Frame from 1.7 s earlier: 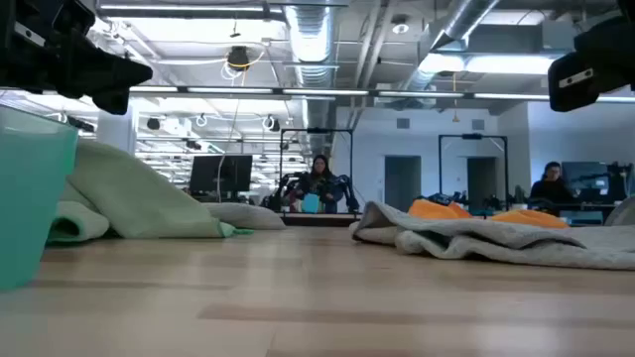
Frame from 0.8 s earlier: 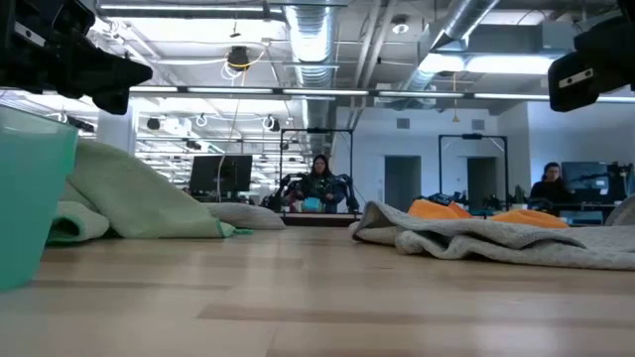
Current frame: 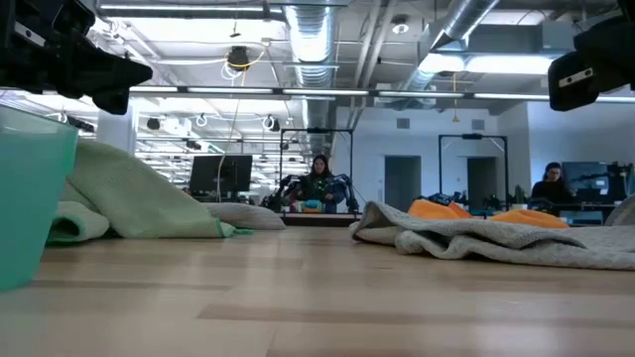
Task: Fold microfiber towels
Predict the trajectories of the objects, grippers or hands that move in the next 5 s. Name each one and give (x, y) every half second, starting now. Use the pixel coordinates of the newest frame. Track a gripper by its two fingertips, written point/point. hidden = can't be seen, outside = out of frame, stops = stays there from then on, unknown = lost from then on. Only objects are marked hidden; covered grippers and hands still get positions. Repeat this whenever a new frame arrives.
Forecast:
robot's left gripper: (150, 75)/(150, 75) (150, 75)/(150, 75) (151, 39)/(151, 39) (174, 29)/(174, 29) (198, 18)/(198, 18) (218, 33)/(218, 33) (247, 74)/(248, 72) (271, 90)/(270, 87) stops
robot's right gripper: (584, 37)/(576, 41) (584, 37)/(576, 41) (584, 11)/(575, 16) outside/(575, 1) (541, 18)/(540, 18) outside (539, 18)/(538, 19) (576, 107)/(576, 108) (550, 158)/(554, 163) (539, 211)/(551, 213) (547, 244)/(557, 243)

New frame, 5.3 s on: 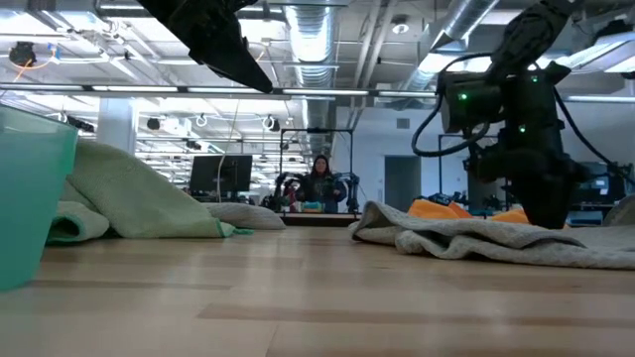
gray waffle microfiber towel: (514, 236) (514, 236) (514, 236) (514, 236) (502, 233) (470, 224) (452, 217) stops
robot's left gripper: (272, 89)/(271, 86) (271, 89)/(270, 87) (269, 92)/(267, 89) (267, 94)/(266, 91) (266, 96)/(263, 94) (295, 136)/(290, 139) (322, 156)/(322, 160) (354, 192)/(358, 193) (352, 206)/(361, 205) (352, 228)/(361, 229) (352, 232)/(361, 234)
robot's right gripper: (544, 241)/(553, 240) (544, 238)/(554, 236) (541, 240)/(551, 239) (549, 252)/(557, 249) (508, 216)/(509, 216) (462, 148)/(462, 148) (451, 119)/(451, 119) stops

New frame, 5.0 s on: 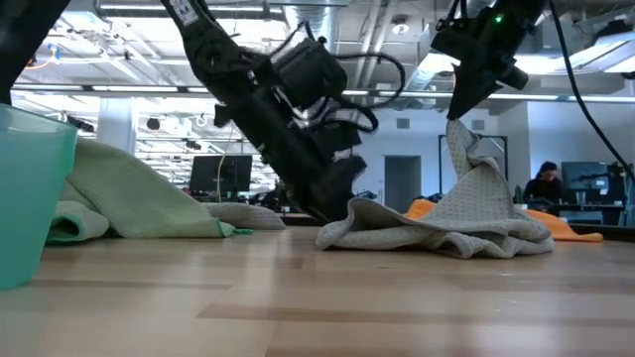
gray waffle microfiber towel: (451, 217) (451, 217) (443, 214) (392, 199) (370, 190) (363, 187) (335, 185) (328, 179) (321, 180) stops
robot's left gripper: (352, 232)/(361, 234) (359, 238)/(361, 239) (351, 189)/(351, 189) (326, 105)/(326, 105) (306, 59)/(306, 59) (311, 56)/(311, 56) (316, 32)/(316, 32) (299, 3)/(299, 3) outside (283, 13)/(283, 13) (285, 18)/(285, 18)
robot's right gripper: (450, 118)/(451, 118) (451, 119)/(451, 119) (455, 120)/(455, 120) (459, 120)/(459, 120) (477, 113)/(477, 113) (456, 92)/(456, 98) (389, 102)/(388, 109) (346, 90)/(345, 94) (334, 116)/(329, 118) (349, 190)/(348, 189) (353, 197)/(353, 193)

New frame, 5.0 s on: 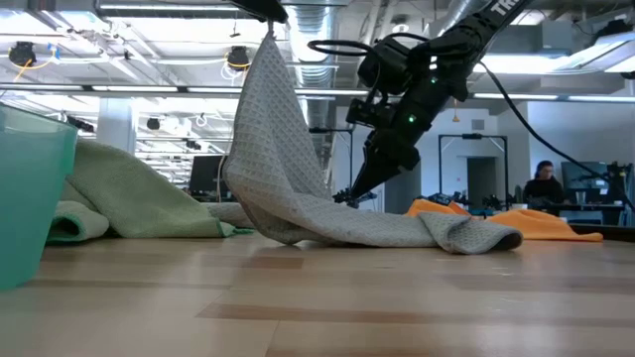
robot's left gripper: (285, 18)/(285, 18) (283, 20)/(283, 20) (282, 21)/(282, 21) (280, 23)/(280, 23) (279, 24)/(279, 24) (273, 29)/(273, 29) (271, 31)/(271, 31) (267, 34)/(267, 34) (265, 35)/(265, 35) stops
robot's right gripper: (353, 197)/(353, 193) (353, 197)/(352, 194) (358, 225)/(356, 220) (366, 235)/(364, 228) (365, 236)/(364, 232) (366, 235)/(366, 234) (368, 237)/(367, 233) (371, 237)/(370, 232) (384, 232)/(383, 229) stops

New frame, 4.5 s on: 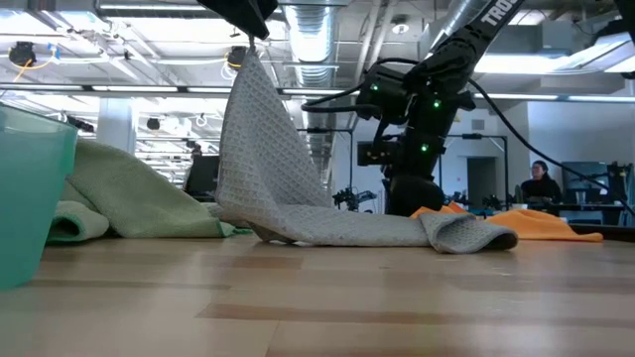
gray waffle microfiber towel: (312, 186) (311, 186) (311, 186) (321, 184) (332, 181) (342, 178) (352, 164) (354, 154) (357, 148) (361, 141) (365, 139)
robot's left gripper: (265, 35)/(265, 35) (263, 37)/(263, 37) (263, 37)/(263, 37) (260, 56)/(260, 56) (262, 64)/(262, 64) (264, 54)/(264, 54) (278, 48)/(278, 48) (279, 41)/(279, 41) (274, 47)/(274, 47) (271, 25)/(271, 25) (272, 32)/(272, 32)
robot's right gripper: (387, 233)/(386, 231) (386, 233)/(384, 227) (385, 230)/(385, 230) (381, 205)/(381, 205) (401, 147)/(401, 147) (415, 101)/(415, 101) (421, 63)/(421, 63) (423, 38)/(423, 38) (429, 39)/(429, 39) (434, 27)/(434, 27) (438, 33)/(438, 33)

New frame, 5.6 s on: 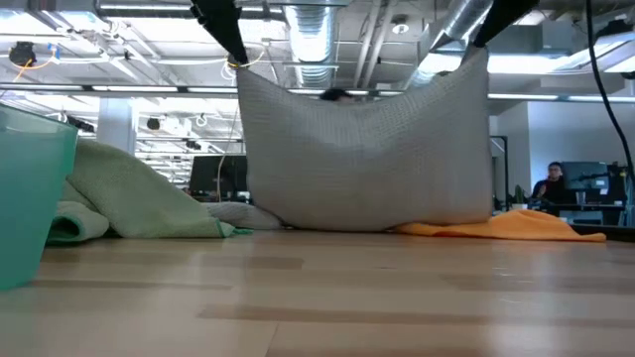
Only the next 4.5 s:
gray waffle microfiber towel: (367, 159) (371, 176) (377, 196) (375, 198) (375, 198) (380, 199) (386, 207) (384, 217) (382, 226) (382, 228)
robot's left gripper: (244, 62)/(244, 62) (202, 90)/(202, 90) (156, 109)/(156, 109) (200, 125)/(200, 125) (217, 129)/(217, 129) (237, 129)/(237, 129) (249, 155)/(249, 155) (246, 159)/(247, 159) (248, 162)/(255, 166) (259, 145)/(262, 148)
robot's right gripper: (477, 46)/(477, 46) (512, 76)/(512, 76) (564, 132)/(564, 132) (527, 138)/(527, 138) (498, 143)/(498, 143) (508, 161)/(508, 160) (505, 165)/(506, 164) (480, 180)/(482, 172) (480, 183)/(482, 169) (506, 192)/(494, 185)

